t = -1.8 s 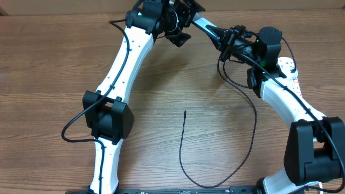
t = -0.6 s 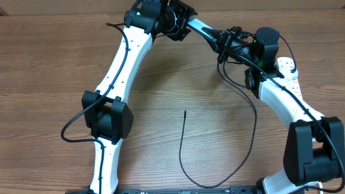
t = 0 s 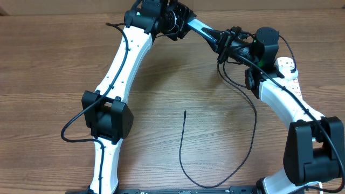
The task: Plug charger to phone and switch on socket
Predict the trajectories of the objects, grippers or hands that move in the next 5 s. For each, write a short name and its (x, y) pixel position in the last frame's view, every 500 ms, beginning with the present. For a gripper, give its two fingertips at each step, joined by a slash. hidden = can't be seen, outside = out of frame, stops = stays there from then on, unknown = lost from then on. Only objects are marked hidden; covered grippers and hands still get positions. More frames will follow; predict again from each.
blue-screen Galaxy smartphone: (201, 28) (202, 32) (202, 32) (202, 32) (175, 26) (150, 30) (141, 42) stops
robot's left gripper: (190, 27)/(194, 15) (193, 26)/(197, 18) (194, 24)/(195, 21) (195, 24)/(195, 23) (181, 20)/(181, 19) (146, 18)/(146, 18) (146, 26)/(147, 26) stops
robot's right gripper: (202, 32)/(202, 32) (201, 35)/(201, 35) (201, 34)/(201, 34) (201, 31)/(198, 39) (204, 22)/(198, 48) (201, 39)/(203, 55) (183, 61)/(202, 71) (186, 95)/(210, 100) (173, 116)/(198, 117) (180, 119)/(196, 119) (189, 118)/(189, 118)

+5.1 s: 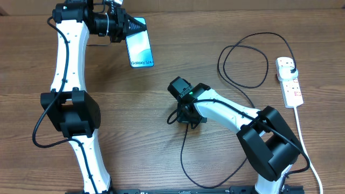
blue-screen Galaxy smartphone: (139, 43) (139, 43) (139, 43) (141, 26) (160, 13) (162, 6) stops
black charger cable: (234, 101) (234, 96) (233, 88) (233, 85) (231, 80) (230, 77) (229, 76) stops
robot's left gripper: (145, 28)/(145, 27) (145, 28)/(145, 27) (145, 28)/(145, 27) (146, 7)/(147, 7) outside outside outside outside outside stops
robot's right gripper: (190, 119)/(190, 119) (192, 103)/(192, 103) (184, 79)/(184, 79) (177, 73)/(177, 73) (174, 55)/(174, 55) (173, 47)/(173, 47) (172, 40)/(172, 40) stops

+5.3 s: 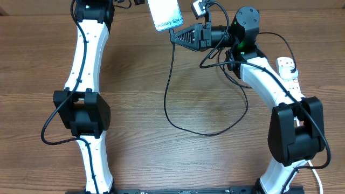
blue-screen Galaxy smartphone: (164, 4) (164, 3) (164, 3) (164, 3) (165, 4) (165, 5) (165, 6) (165, 7) (165, 8) (165, 13) (149, 12)

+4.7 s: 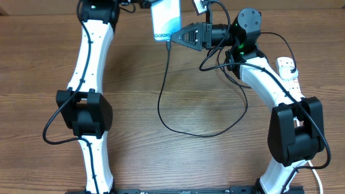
blue-screen Galaxy smartphone: (165, 15) (140, 13) (151, 30) (165, 55) (178, 82) (181, 91) (180, 92) (180, 92) stops
black charger cable: (226, 78) (220, 77) (222, 82) (224, 90) (228, 98) (230, 100) stops
robot's left gripper: outside outside outside (175, 43)/(175, 43) (180, 73)/(180, 73) (184, 79)/(185, 79) (183, 80)/(187, 77) (179, 81)/(195, 71) (175, 83)/(192, 73) (173, 83)/(191, 72) (172, 84)/(189, 72)
robot's right gripper: (173, 37)/(171, 35) (180, 37)/(180, 42) (188, 67)/(204, 77) (195, 74)/(215, 81) (202, 79)/(223, 86) stops

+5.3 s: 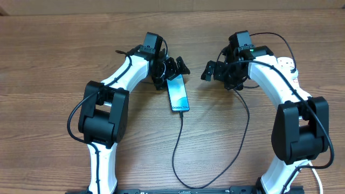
robot's left gripper: (170, 85)/(188, 72) (167, 86)/(185, 74) (142, 79)/(167, 74) (126, 52)/(158, 48) stops
robot's right gripper: (203, 78)/(225, 85) (203, 78)/(225, 85) (203, 77)/(225, 83) (204, 77)/(225, 83) (218, 52)/(241, 61) (328, 31)/outside (303, 60)/(322, 71) (292, 66)/(308, 77) (285, 67)/(300, 78) (280, 66)/(297, 75) (279, 67)/(296, 77)

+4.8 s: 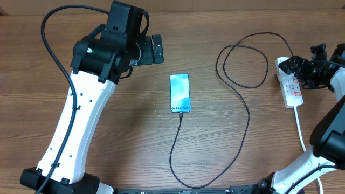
robot's left gripper: (126, 52)/(157, 48) (126, 52)/(157, 48) (126, 52)/(157, 48) (126, 52)/(157, 48) (126, 52)/(157, 48) (126, 52)/(157, 48) (126, 52)/(157, 48) (126, 52)/(157, 48) (124, 59)/(155, 55) (122, 71)/(152, 68) (88, 81)/(117, 76)
robot's right gripper: (280, 66)/(297, 75) (279, 67)/(296, 77) (278, 69)/(296, 79) (275, 69)/(292, 79) (275, 69)/(293, 79) (300, 58)/(318, 73) (318, 40)/(340, 57) stops

